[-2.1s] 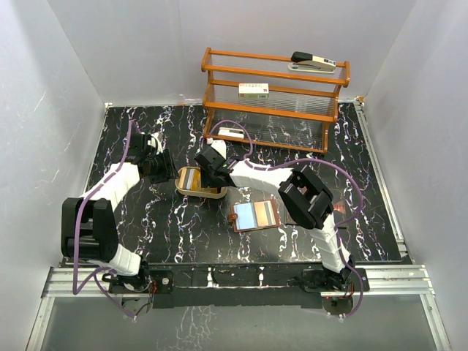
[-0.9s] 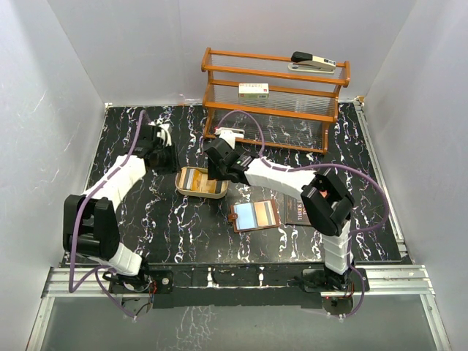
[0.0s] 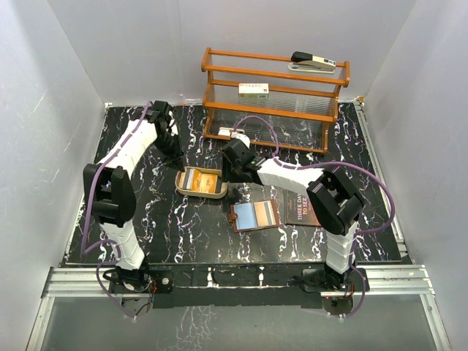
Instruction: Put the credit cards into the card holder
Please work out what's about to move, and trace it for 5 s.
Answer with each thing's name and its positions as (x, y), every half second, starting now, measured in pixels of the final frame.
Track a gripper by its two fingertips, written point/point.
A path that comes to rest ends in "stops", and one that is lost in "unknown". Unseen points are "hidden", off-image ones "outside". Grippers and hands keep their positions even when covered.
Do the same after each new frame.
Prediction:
robot's left gripper: (186, 171)/(186, 171) (180, 179)/(180, 179) (189, 174)/(193, 174) (183, 180)/(197, 181) (187, 180)/(190, 180) (186, 171)/(189, 172) (177, 182)/(195, 186) (181, 181)/(190, 183) (185, 180)/(192, 181) (187, 180)/(193, 181) (190, 183)/(197, 185)
robot's right gripper: (224, 178)/(232, 178) (223, 179)/(230, 179) (223, 182)/(229, 182) (222, 185)/(228, 185) (220, 185)/(225, 185) stops

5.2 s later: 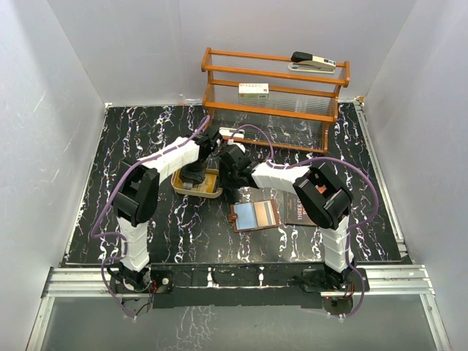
robot's left gripper: (185, 182)/(191, 184) (175, 181)/(187, 184) (170, 175)/(183, 178) (171, 177)/(183, 180) (174, 176)/(179, 177) (172, 177)/(181, 180) (174, 173)/(174, 173) (166, 166)/(176, 166) (162, 175)/(173, 169) (168, 187)/(173, 182) (168, 192)/(171, 189)
robot's right gripper: (218, 185)/(222, 185) (216, 185)/(221, 185) (216, 185)/(221, 185) (216, 185)/(221, 185) (215, 184)/(219, 184) (215, 184)/(219, 184) (214, 184)/(219, 184) (218, 184)/(222, 185) (220, 188)/(225, 188) (210, 167)/(218, 165) (211, 181)/(216, 177)

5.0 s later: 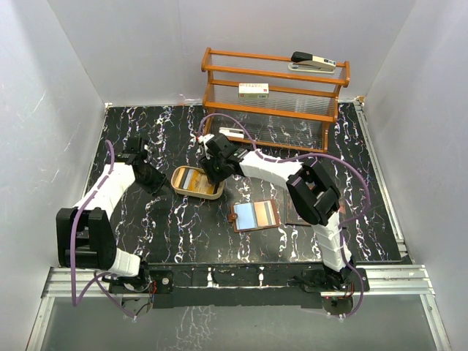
beige oval card tray: (197, 183) (202, 183) (209, 186) (213, 187) (210, 187) (207, 187) stops
gold credit card with dark stripe: (194, 181) (199, 181) (205, 182) (209, 184) (205, 184) (202, 183) stops
robot's left gripper: (167, 192)/(170, 189) (179, 187)/(183, 184) (180, 186)/(187, 180) (179, 182)/(187, 176) (185, 191)/(190, 187) (186, 194)/(190, 190) (184, 178)/(191, 174) (192, 184)/(197, 182) (196, 184)/(197, 184) (198, 185)/(202, 183) (186, 173)/(193, 170)
robot's right gripper: (210, 180)/(216, 176) (219, 183)/(222, 182) (221, 189)/(230, 190) (215, 186)/(228, 188) (204, 185)/(216, 186) (203, 183)/(213, 184) (205, 181)/(208, 182) (204, 182)/(207, 182) (205, 180)/(207, 181) (204, 181)/(208, 182) (201, 182)/(212, 184)

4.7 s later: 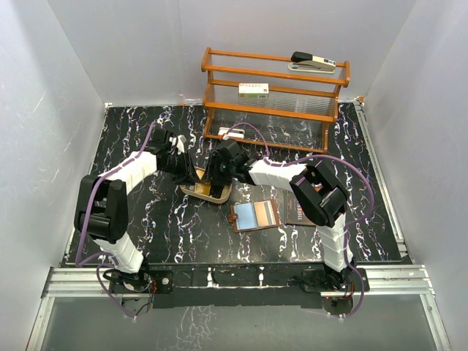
robot's left gripper: (196, 183)/(200, 181) (177, 172)/(185, 169) (177, 190)/(181, 188) (181, 192)/(184, 190) (187, 173)/(192, 171) (201, 182)/(206, 180) (201, 184)/(207, 182) (200, 184)/(207, 182) (202, 183)/(206, 181) (205, 182)/(206, 182) (208, 181)/(209, 181)
robot's right gripper: (202, 180)/(209, 182) (202, 183)/(214, 186) (211, 178)/(224, 172) (217, 179)/(227, 174) (217, 175)/(231, 177) (219, 174)/(226, 175) (216, 185)/(220, 186) (209, 186)/(216, 187) (205, 185)/(211, 186) (205, 185)/(213, 186) (206, 184)/(216, 185)

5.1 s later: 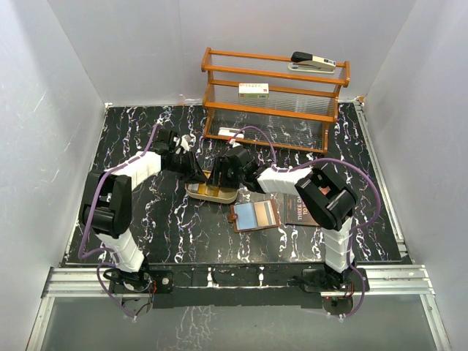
beige oval card tray: (211, 187) (209, 189) (203, 192) stops
gold credit card with dark stripe: (203, 186) (201, 187) (195, 190) stops
robot's left gripper: (207, 181)/(209, 180) (199, 175)/(205, 173) (195, 178)/(202, 176) (177, 176)/(186, 174) (181, 183)/(188, 181) (181, 184)/(183, 184) (177, 185)/(181, 183) stops
robot's right gripper: (206, 183)/(216, 185) (201, 185)/(211, 186) (200, 189)/(204, 189) (203, 189)/(206, 190) (204, 189)/(208, 190) (204, 189)/(208, 190) (205, 190)/(210, 190) (210, 189)/(216, 190) (214, 188)/(220, 188) stops

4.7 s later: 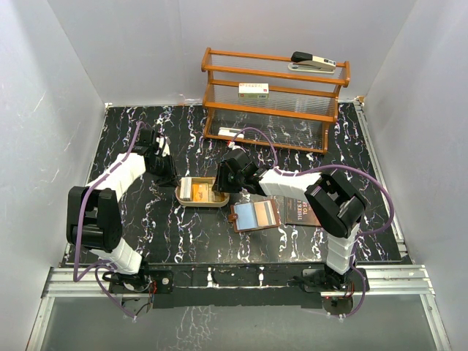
gold credit card with dark stripe: (192, 189) (192, 189) (192, 189) (192, 189) (192, 189) (192, 189) (192, 188) (192, 187) (192, 187) (192, 186) (195, 176)
robot's right gripper: (214, 188)/(220, 188) (214, 188)/(219, 188) (214, 188)/(219, 188) (212, 185)/(221, 186) (184, 188)/(197, 189) (182, 193)/(190, 193) (184, 192)/(189, 192) (184, 191)/(190, 191) (186, 190)/(189, 190) (189, 189)/(190, 189) (196, 181)/(196, 181)

